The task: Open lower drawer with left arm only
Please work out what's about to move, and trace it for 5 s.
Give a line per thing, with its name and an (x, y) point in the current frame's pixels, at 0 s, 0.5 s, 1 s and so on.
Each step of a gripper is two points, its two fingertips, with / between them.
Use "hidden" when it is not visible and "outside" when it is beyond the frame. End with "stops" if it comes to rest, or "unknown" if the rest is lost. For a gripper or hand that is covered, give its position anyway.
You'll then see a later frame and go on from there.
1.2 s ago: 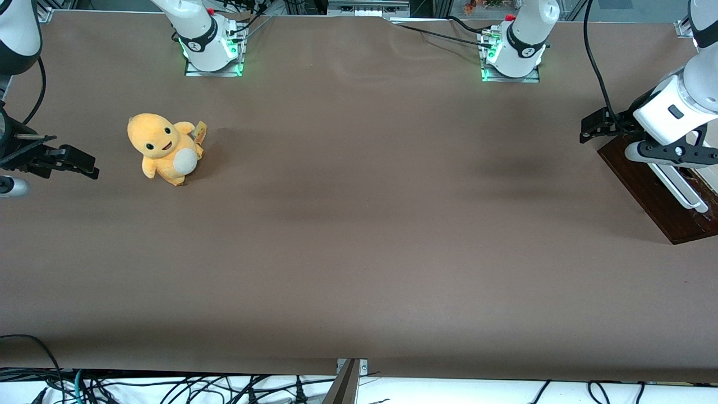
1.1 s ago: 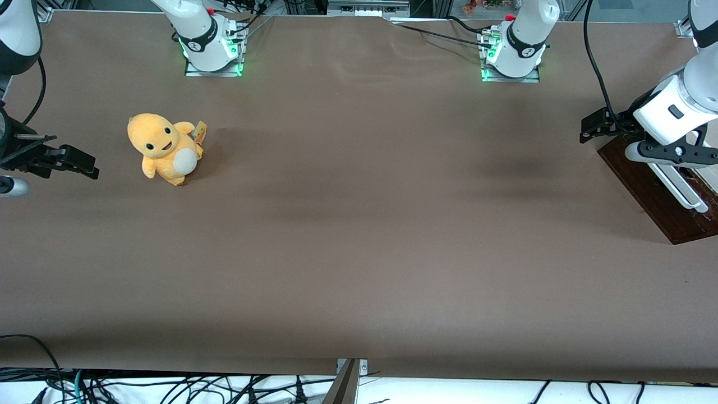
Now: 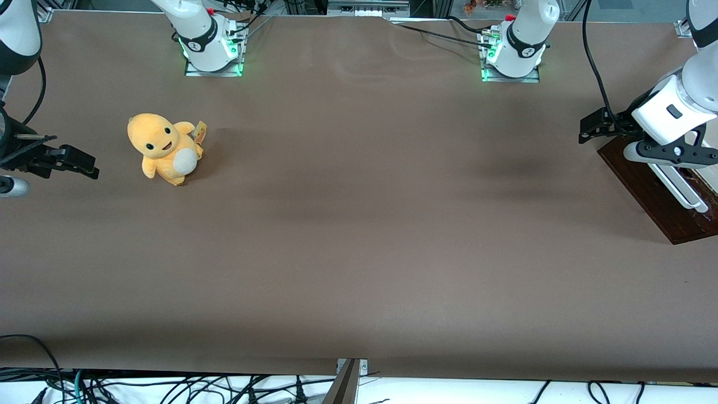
dark wooden lower drawer with metal handle: (680, 183) (680, 183) (680, 183) (680, 183) (680, 183) (680, 183) (680, 183) (680, 183) (677, 184) (668, 185) (664, 186)
gripper: (581, 139)/(624, 145) (581, 139)/(624, 145) (577, 144)/(619, 149) (581, 170)/(621, 173) (625, 180)/(667, 185) (637, 188)/(677, 190) (648, 185)/(684, 186) (666, 184)/(679, 184) (660, 186)/(673, 186) (648, 189)/(660, 190) (642, 192)/(654, 193)

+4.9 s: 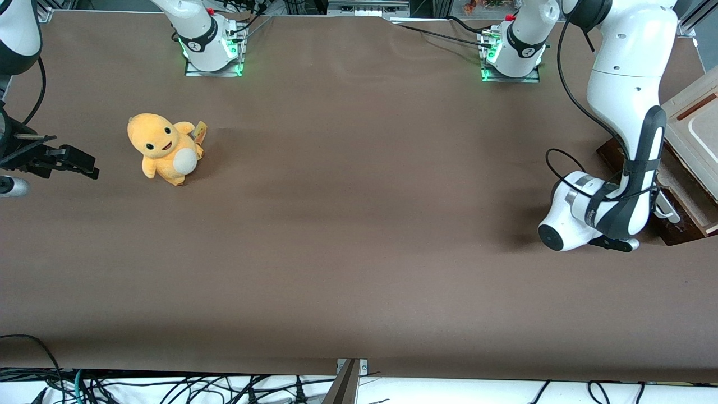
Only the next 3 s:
gripper: (643, 192)/(654, 193) (639, 194)/(651, 194) (637, 195)/(648, 195) (616, 196)/(642, 198) (584, 206)/(623, 201) (563, 200)/(602, 190) (585, 189)/(627, 191)

